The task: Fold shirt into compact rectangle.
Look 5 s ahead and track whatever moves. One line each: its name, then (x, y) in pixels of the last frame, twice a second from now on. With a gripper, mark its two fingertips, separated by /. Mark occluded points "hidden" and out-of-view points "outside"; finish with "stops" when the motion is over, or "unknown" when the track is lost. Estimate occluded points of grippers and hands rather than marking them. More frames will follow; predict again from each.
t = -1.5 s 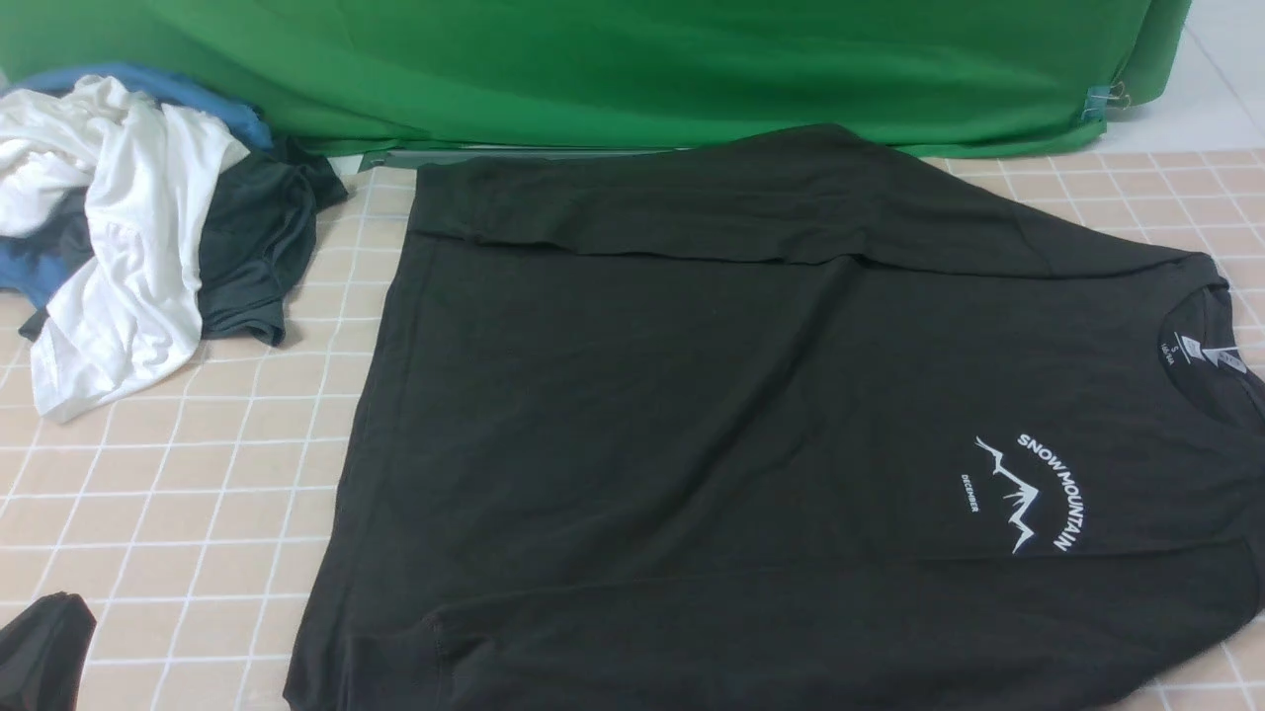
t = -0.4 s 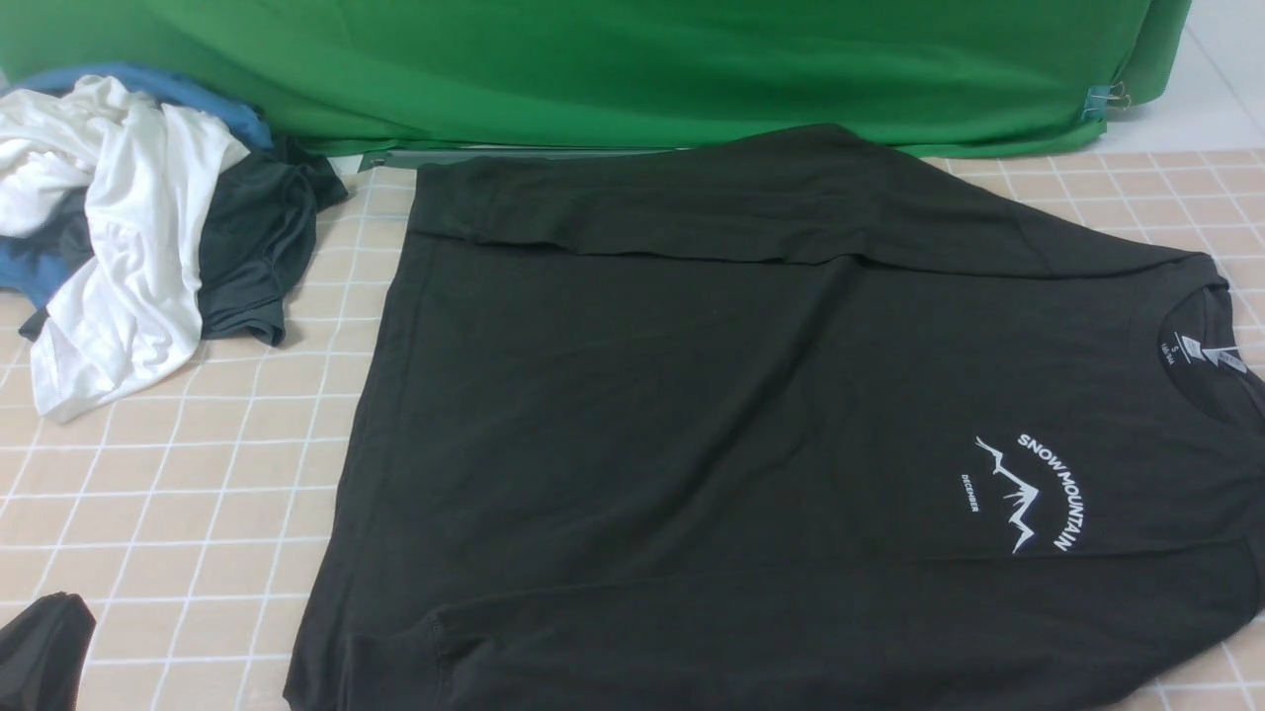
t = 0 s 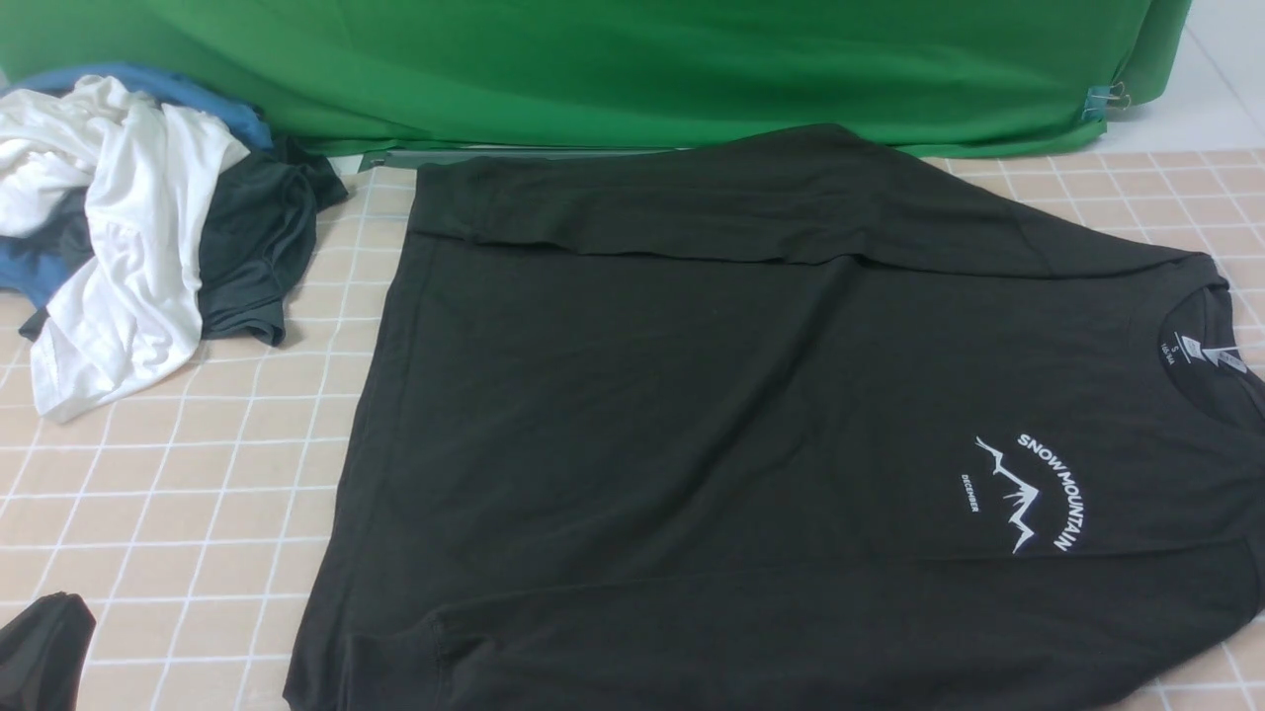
black long-sleeve shirt: (783, 442) (783, 442) (783, 442) (783, 442) (783, 442) (783, 442) (782, 441) (779, 437) (776, 433) (772, 427) (766, 417)
robot's left gripper: (59, 618)/(62, 618) (124, 590)/(124, 588) (72, 557)/(72, 555) (277, 562)/(280, 560) (360, 656)/(370, 657) (336, 634)/(408, 646) (378, 644)/(412, 648) (390, 564)/(394, 565) (411, 304)/(415, 305) (446, 316)/(449, 317) (458, 249)/(461, 249)

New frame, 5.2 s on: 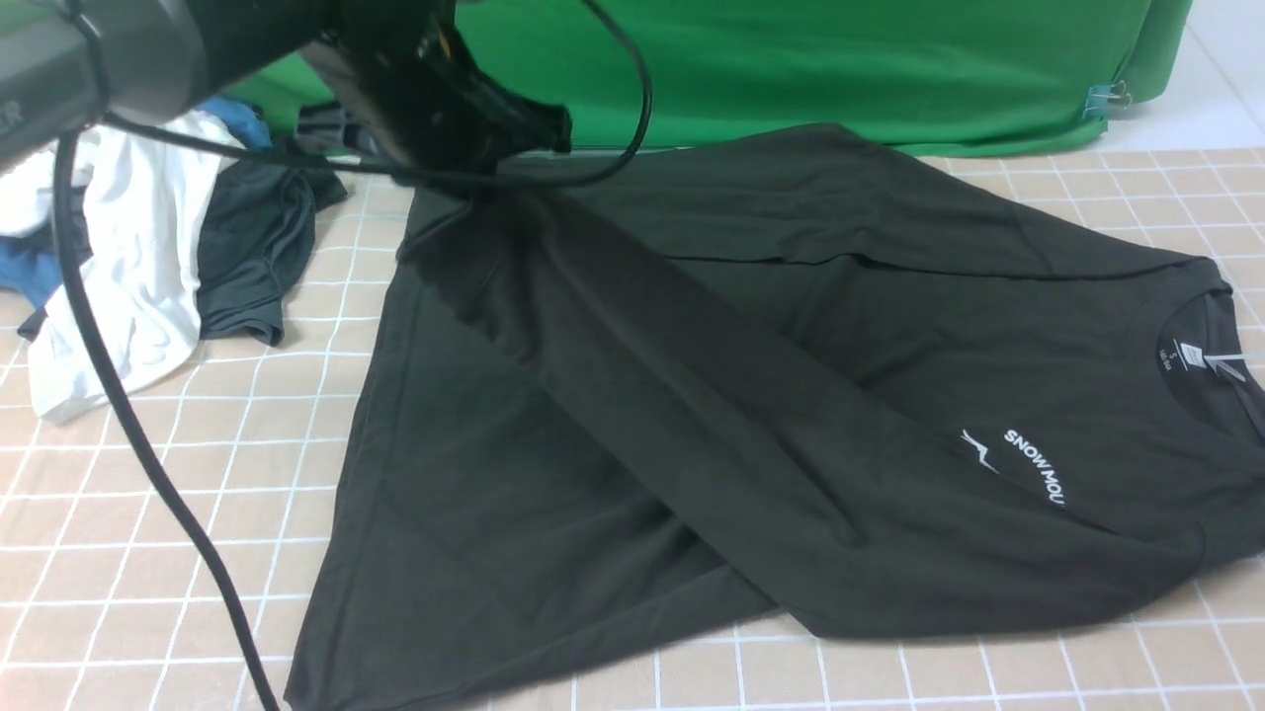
robot's left gripper: (474, 184)/(478, 184) (499, 262)/(505, 262) (401, 210)/(499, 218) (405, 184)/(460, 175) (405, 205)/(420, 198) (400, 237)/(451, 216) (416, 221)/(444, 208) (426, 217)/(430, 215) (425, 127)/(430, 124) (385, 400)/(391, 397) (357, 499)/(386, 488)
robot's right gripper: outside outside (1189, 653)/outside (1187, 640)/(1260, 629) (1187, 633)/(1245, 625) stops

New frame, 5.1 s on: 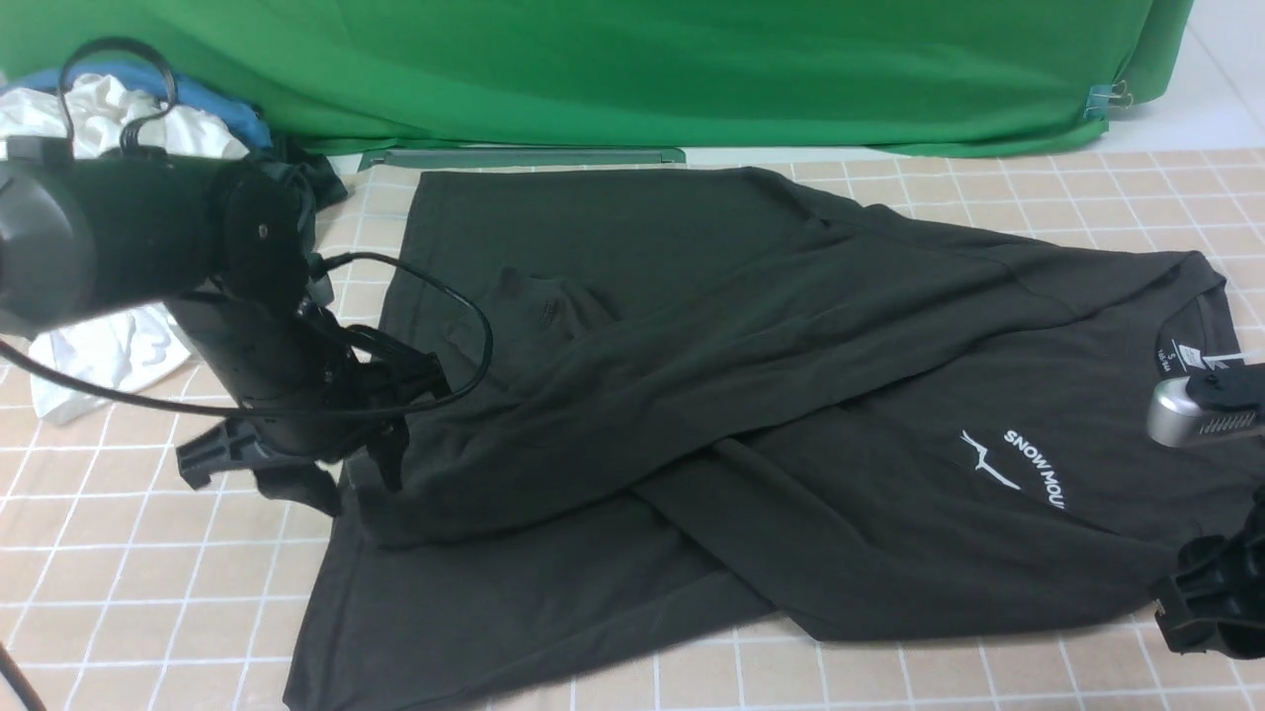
black long-sleeve shirt: (759, 427) (759, 427) (759, 427) (763, 427) (798, 446) stops
robot's left gripper: (342, 497)/(387, 481) (304, 399)/(408, 370) (320, 397)/(412, 372) (304, 429)/(400, 411) (304, 486)/(403, 469) outside outside/(434, 699) (401, 699)/(425, 693) (421, 673)/(424, 673) (406, 674)/(410, 673) (404, 673)/(407, 672)
robot's right gripper: (1177, 626)/(1246, 617) outside (1172, 549)/outside outside outside outside outside outside outside (1262, 564)/outside outside

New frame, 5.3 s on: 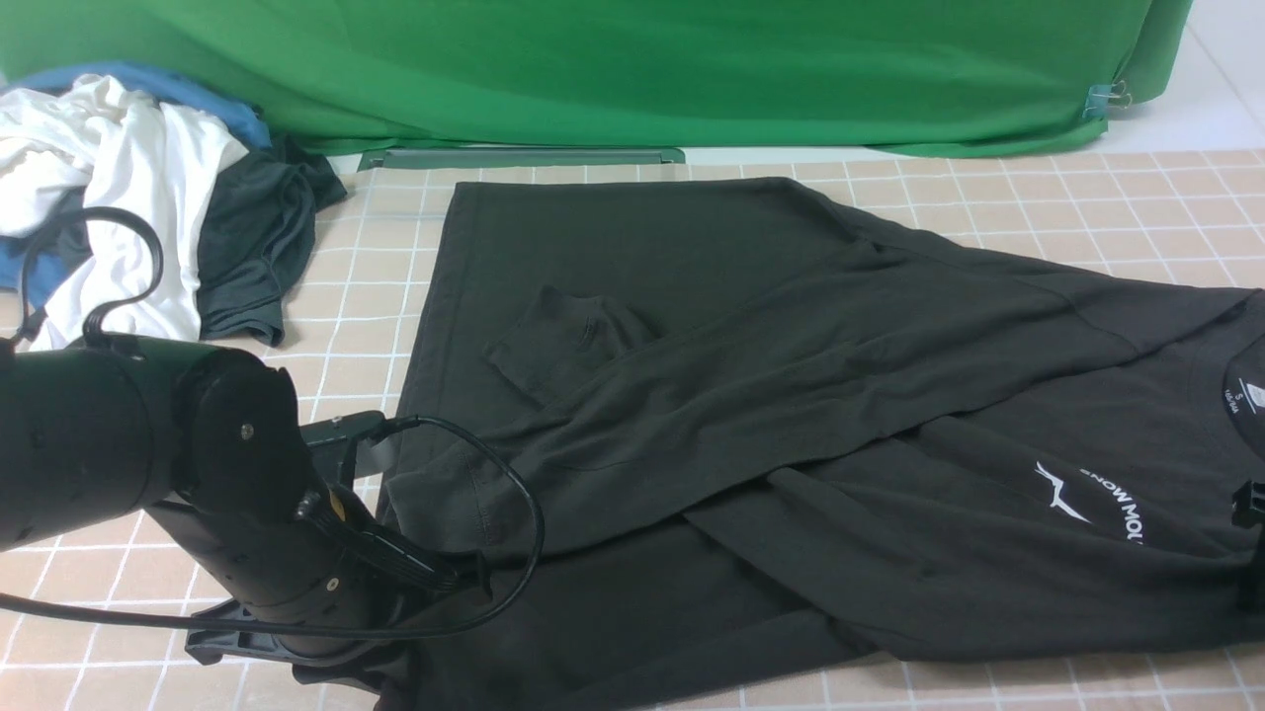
black long-sleeve shirt: (798, 446) (820, 467) (839, 459) (855, 427) (862, 389) (866, 351) stops
robot's left gripper: (403, 673)/(407, 673) (387, 678)/(390, 678) (357, 676)/(361, 675) (370, 509)/(373, 508) (464, 311)/(467, 310) (492, 202)/(494, 201) (505, 194)/(507, 193) (469, 110)/(527, 77) (496, 215)/(511, 210) (566, 304)/(567, 304) (578, 162)/(579, 161)
robot's right gripper: (1258, 595)/outside outside outside outside outside outside outside outside (1179, 196)/(1184, 196) (1161, 196)/(1167, 195) (1136, 214)/(1142, 214)

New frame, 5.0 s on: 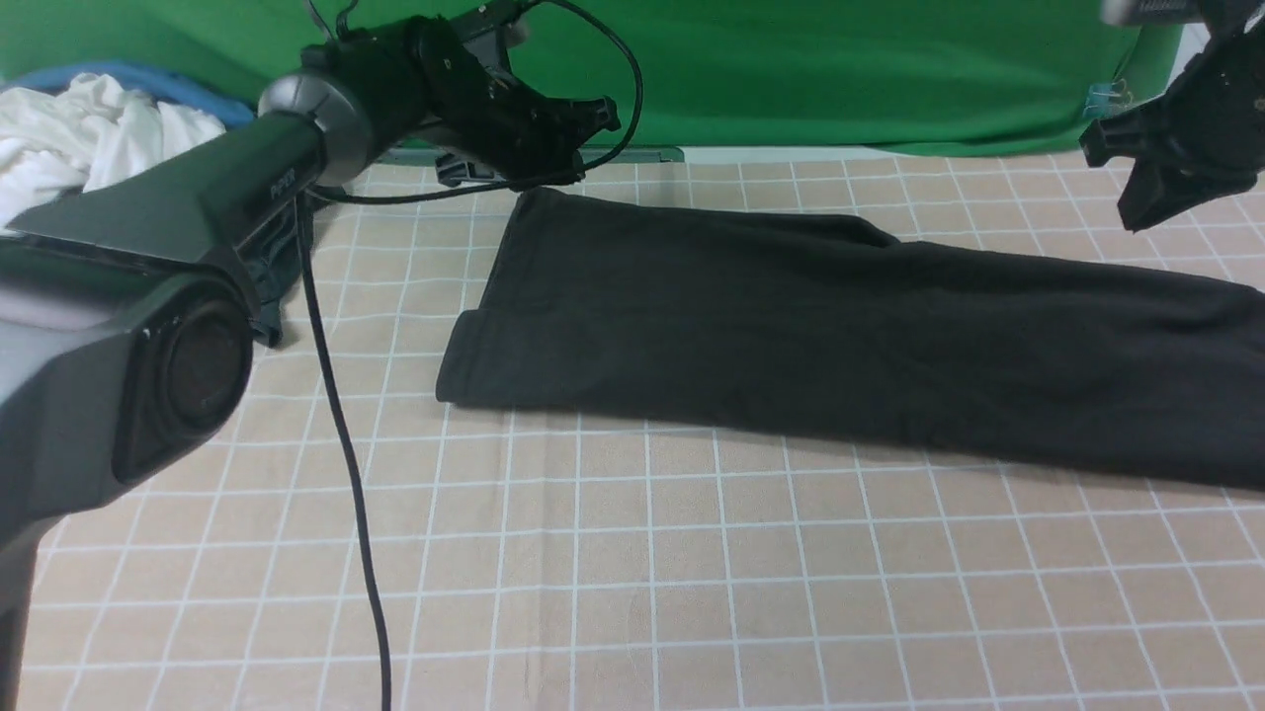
robot's left gripper: (576, 164)/(578, 163) (534, 157)/(536, 157) (524, 168)/(526, 167) (516, 204)/(518, 204) (472, 205)/(477, 204) (433, 269)/(511, 250) (494, 314)/(561, 291) (530, 312)/(534, 311) (530, 313)/(534, 312) (529, 312)/(533, 311) (504, 290)/(508, 289)
robot's right gripper: (1128, 217)/(1134, 217) (943, 316)/(947, 315) (958, 195)/(962, 195) outside outside outside outside outside outside outside (1254, 421)/(1261, 422)

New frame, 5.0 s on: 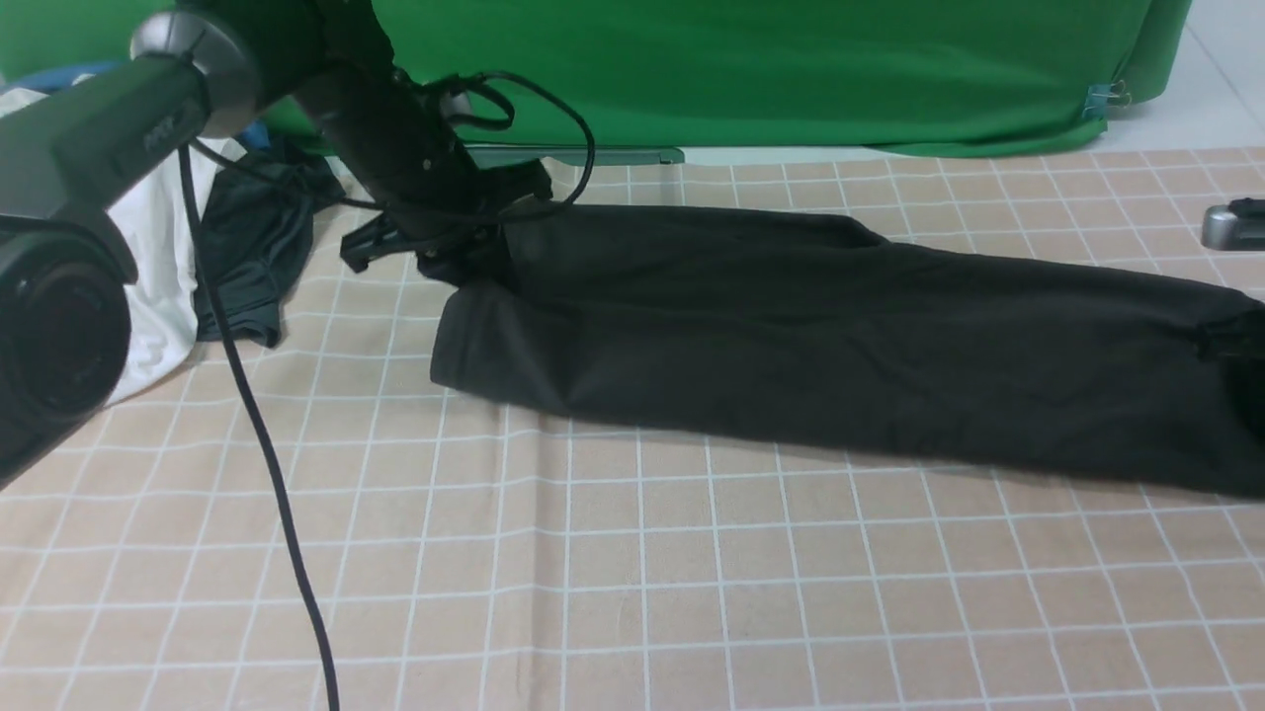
black long-sleeve shirt: (860, 348) (814, 371) (814, 371) (814, 371) (814, 371) (816, 371) (822, 369) (822, 369) (822, 369) (803, 429) (780, 505)
robot's left gripper: (504, 290)/(508, 289) (433, 348)/(437, 347) (427, 338)/(431, 336) (433, 346)/(437, 344) (434, 345)/(438, 343) (434, 345)/(438, 343) (437, 344)/(441, 343) (437, 344)/(441, 343) (437, 344)/(441, 343) (422, 337)/(426, 336) (331, 460)/(336, 458)
robot's right gripper: (1254, 421)/(1261, 422) (1190, 421)/(1198, 421) (1233, 400)/(1250, 399) (1258, 400)/outside (1245, 426)/outside (1262, 429)/outside outside outside outside outside outside

